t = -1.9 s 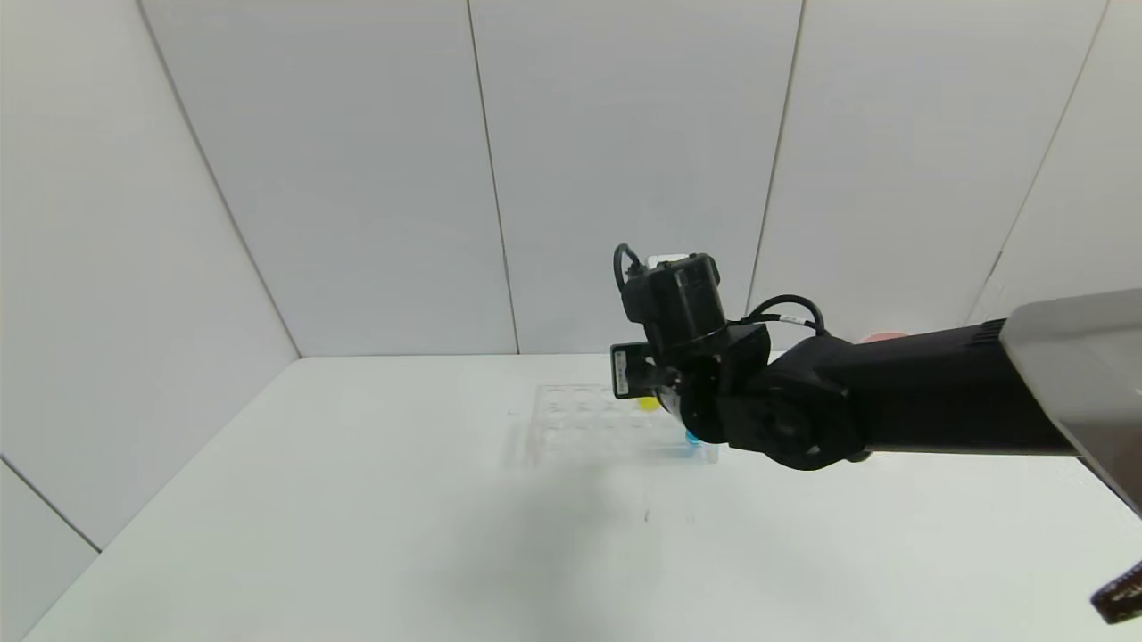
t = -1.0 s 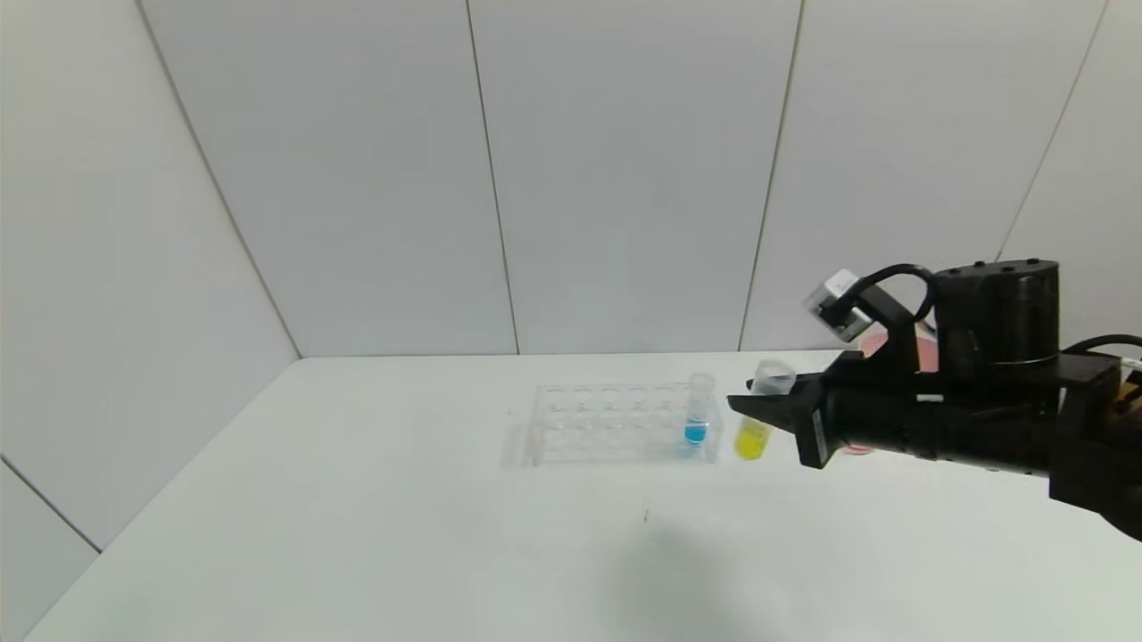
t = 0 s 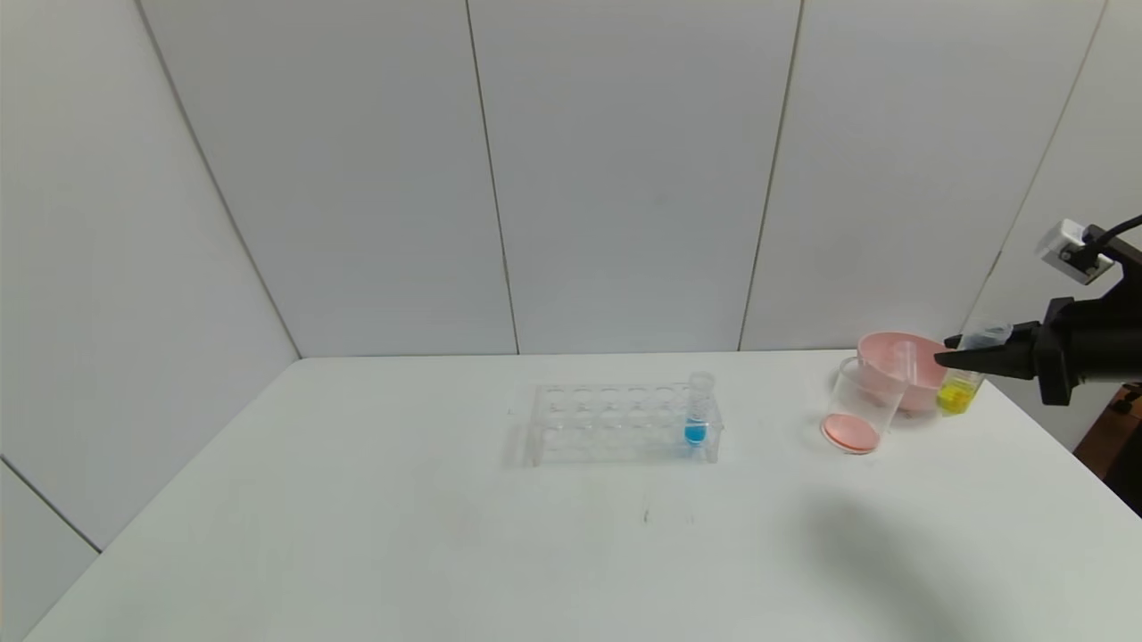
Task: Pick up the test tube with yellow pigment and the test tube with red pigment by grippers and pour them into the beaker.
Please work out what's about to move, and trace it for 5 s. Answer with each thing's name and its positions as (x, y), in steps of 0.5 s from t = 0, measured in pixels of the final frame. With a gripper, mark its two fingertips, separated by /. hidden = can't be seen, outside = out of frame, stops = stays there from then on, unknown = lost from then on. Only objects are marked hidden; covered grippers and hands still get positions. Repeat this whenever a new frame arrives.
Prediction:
test tube with yellow pigment: (971, 369) (982, 366) (994, 362) (977, 364) (958, 366) (967, 366) stops
robot's right gripper: (942, 359)/(950, 347) (974, 342)/(980, 328) (969, 363)/(974, 347) (941, 373)/(945, 357) (931, 374)/(936, 357) (931, 375)/(937, 358) (942, 377)/(945, 358) (948, 374)/(952, 354) stops

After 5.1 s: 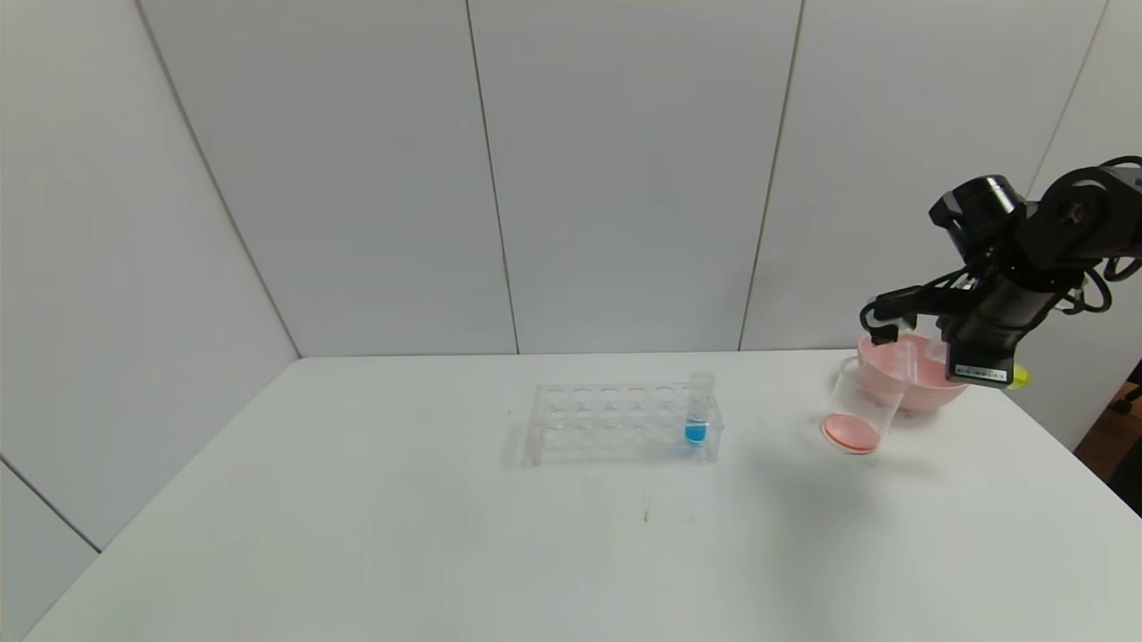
test tube with yellow pigment: (973, 362) (965, 365) (963, 366) (961, 366) (957, 364) (952, 360) (949, 354) (952, 345) (950, 336) (957, 325) (953, 313)
robot's right gripper: (951, 376)/(952, 355) (939, 379)/(940, 358) (940, 380)/(940, 358) (942, 377)/(942, 355) (945, 373)/(944, 352) (938, 373)/(936, 351) (937, 362)/(932, 340) (942, 354)/(936, 333) (942, 343)/(934, 321) (950, 338)/(943, 316) (940, 348)/(942, 326)

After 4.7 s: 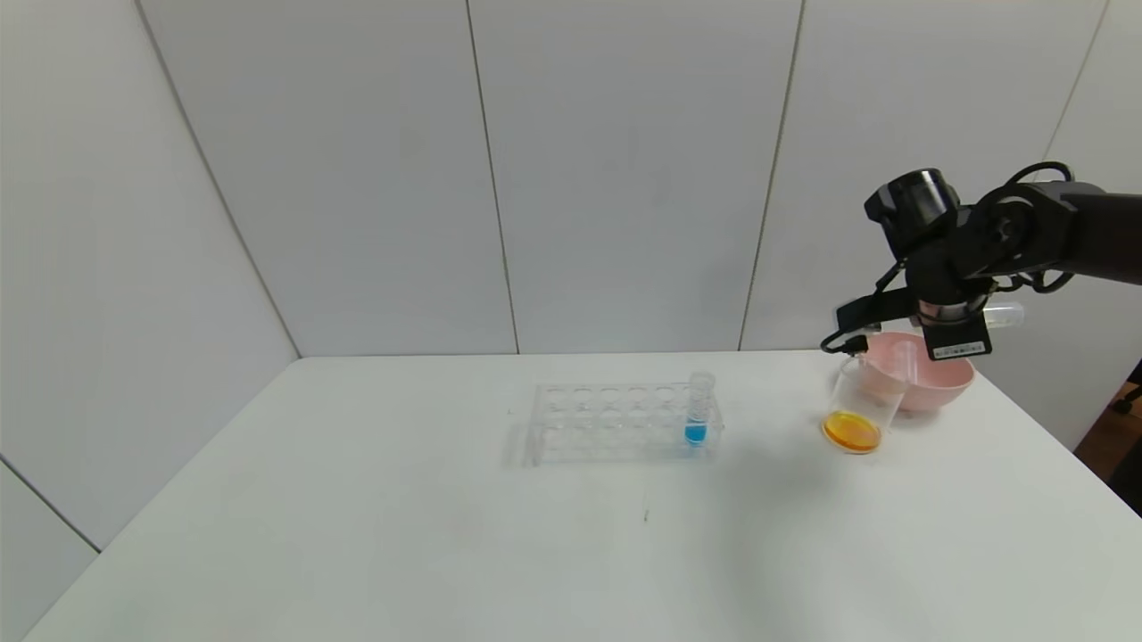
test tube with yellow pigment: (960, 321) (950, 308) (940, 296) (930, 306) (921, 319) (914, 333) (916, 348) (916, 355) (909, 368) stops
robot's right gripper: (951, 335)/(945, 313) (941, 348)/(950, 328) (911, 292)/(933, 282) (919, 253)/(943, 249) (903, 269)/(925, 267) (901, 302)/(922, 301) (909, 315)/(930, 315) (910, 319)/(934, 320) (897, 322)/(950, 324) (897, 316)/(963, 319) (900, 317)/(977, 319)

